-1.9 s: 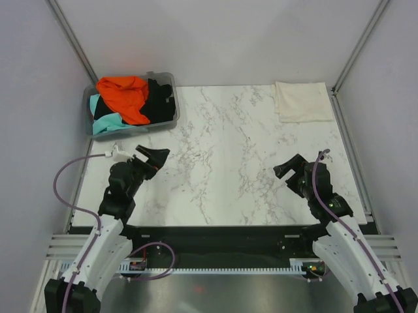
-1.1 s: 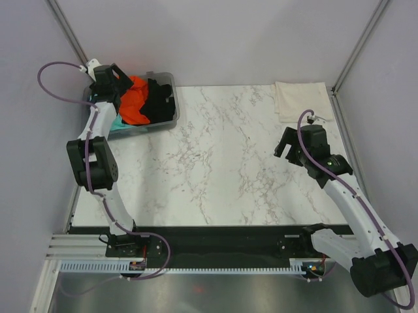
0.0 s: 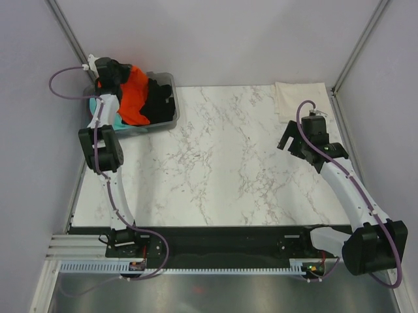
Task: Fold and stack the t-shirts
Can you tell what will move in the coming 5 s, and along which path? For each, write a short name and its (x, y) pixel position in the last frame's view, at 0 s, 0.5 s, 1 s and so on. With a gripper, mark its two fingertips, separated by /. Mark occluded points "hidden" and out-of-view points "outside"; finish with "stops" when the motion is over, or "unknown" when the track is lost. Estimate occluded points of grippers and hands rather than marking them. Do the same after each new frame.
orange t-shirt: (129, 95) (149, 40) (186, 158) (191, 178) (193, 187) (194, 187) (200, 166) (201, 155) (213, 169) (220, 170) (220, 170)
robot's left gripper: (132, 65)/(132, 65) outside (191, 124)/(202, 119) (150, 186)/(166, 174) (148, 171)/(162, 160) (159, 158)/(166, 154) (155, 128)/(155, 128) (123, 128)/(123, 128) (150, 124)/(153, 122) (160, 161)/(171, 157) (181, 216)/(188, 213)
robot's right gripper: (280, 144)/(301, 152) (280, 141)/(300, 149) (269, 149)/(288, 155) (230, 187)/(248, 184) (201, 160)/(216, 155) (214, 177)/(227, 173) (234, 157)/(234, 157) (265, 147)/(265, 147) (254, 155)/(254, 155) (253, 167)/(274, 165) (270, 195)/(280, 196)

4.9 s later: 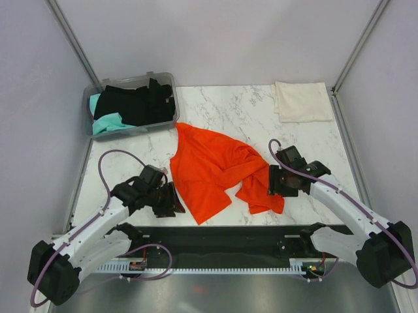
orange t-shirt: (220, 170) (220, 170) (220, 170) (223, 166) (213, 166) (200, 173) (196, 177) (197, 178) (197, 178) (196, 177) (200, 159)
robot's left gripper: (175, 214)/(184, 210) (191, 226)/(199, 222) (193, 222)/(200, 219) (188, 195)/(188, 195) (147, 143)/(147, 143) (135, 142)/(135, 142) (140, 143)/(140, 143) (145, 142)/(145, 142) (146, 142)/(146, 142) (143, 142)/(143, 142) (148, 113)/(148, 113)
robot's right gripper: (268, 194)/(280, 195) (271, 194)/(281, 196) (271, 194)/(281, 196) (272, 197)/(282, 200) (267, 202)/(279, 205) (255, 205)/(267, 209) (246, 209)/(257, 214) (248, 217)/(255, 222) (244, 214)/(250, 218) (248, 216)/(248, 216) (260, 151)/(260, 151)

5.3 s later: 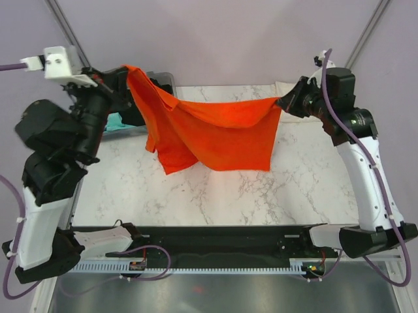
orange t-shirt: (205, 127) (140, 144) (203, 188) (235, 190) (238, 180) (242, 170) (242, 174) (240, 180) (239, 186) (229, 176) (204, 143)
robot's left gripper: (125, 66)/(125, 66) outside (148, 88)/(148, 88) (194, 114)/(194, 114) (194, 98)/(194, 98) (194, 93)/(194, 93) (197, 112)/(197, 112) (190, 127)/(190, 127) (181, 154)/(181, 154) (175, 146)/(175, 146) (135, 71)/(135, 71)
robot's right gripper: (278, 102)/(278, 102) (323, 111)/(323, 111) (302, 129)/(302, 129) (311, 146)/(311, 146) (309, 133)/(309, 133) (317, 130)/(317, 130) (311, 137)/(311, 137) (313, 143)/(313, 143) (315, 148)/(315, 148) (308, 147)/(308, 147) (305, 112)/(305, 112)

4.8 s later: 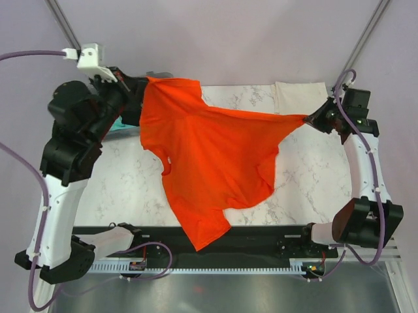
orange t-shirt: (211, 151) (188, 125) (160, 170) (216, 185) (241, 187) (240, 175) (227, 142) (188, 125) (199, 145) (225, 165) (248, 180)
robot's left gripper: (147, 78)/(147, 78) (65, 89)/(65, 89) outside (171, 104)/(171, 104) (193, 110)/(193, 110) (194, 106)/(194, 106) (167, 55)/(167, 55) (33, 63)/(33, 63) (28, 68)/(28, 68) (178, 107)/(178, 107) (193, 109)/(193, 109)
robot's right gripper: (305, 120)/(305, 120) (324, 92)/(324, 92) (348, 99)/(348, 99) (303, 128)/(303, 128) (299, 130)/(299, 130) (299, 126)/(299, 126) (305, 98)/(305, 98) (349, 49)/(349, 49) (351, 54)/(351, 54) (300, 119)/(300, 119) (306, 123)/(306, 123)

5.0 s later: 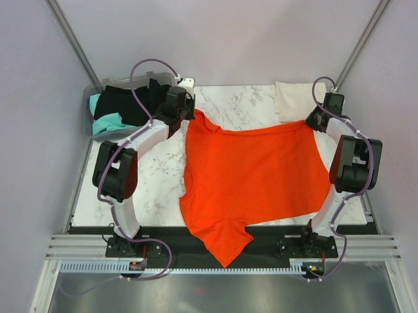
orange t-shirt: (248, 180) (248, 177) (248, 169) (244, 156) stops
robot's left gripper: (193, 109)/(193, 109) (194, 101)/(194, 101) (197, 87)/(197, 87) (189, 72)/(203, 75) (189, 139)/(200, 141) (189, 210)/(199, 210) (188, 215)/(197, 213) (188, 213)/(193, 212) (185, 202)/(185, 202) (180, 186)/(180, 186) (185, 185)/(185, 185)
robot's right gripper: (306, 123)/(306, 123) (307, 125)/(307, 125) (309, 120)/(309, 120) (307, 114)/(314, 119) (298, 131)/(309, 137) (281, 147)/(294, 152) (283, 149)/(296, 154) (283, 151)/(296, 156) (282, 158)/(295, 163) (300, 177)/(305, 180) (320, 188)/(324, 191)

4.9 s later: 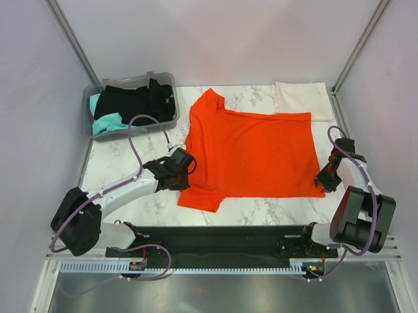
orange t-shirt: (245, 153) (245, 153) (245, 153) (245, 153) (244, 153) (244, 153) (244, 153) (244, 153) (245, 152) (244, 136) (224, 122)
robot's left gripper: (184, 186)/(184, 186) (185, 184)/(185, 184) (184, 183)/(184, 183) (190, 191)/(190, 191) (188, 207)/(188, 207) (184, 205)/(188, 204) (185, 205)/(188, 204) (187, 204)/(191, 203) (189, 190)/(189, 190) (179, 130)/(179, 130) (118, 76)/(118, 76)
robot's right gripper: (316, 186)/(321, 190) (320, 189)/(326, 194) (319, 193)/(324, 198) (320, 192)/(320, 192) (320, 190)/(320, 190) (318, 189)/(318, 189) (318, 188)/(318, 188) (318, 189)/(318, 189) (318, 189)/(318, 189) (329, 148)/(329, 148) (381, 72)/(381, 72)

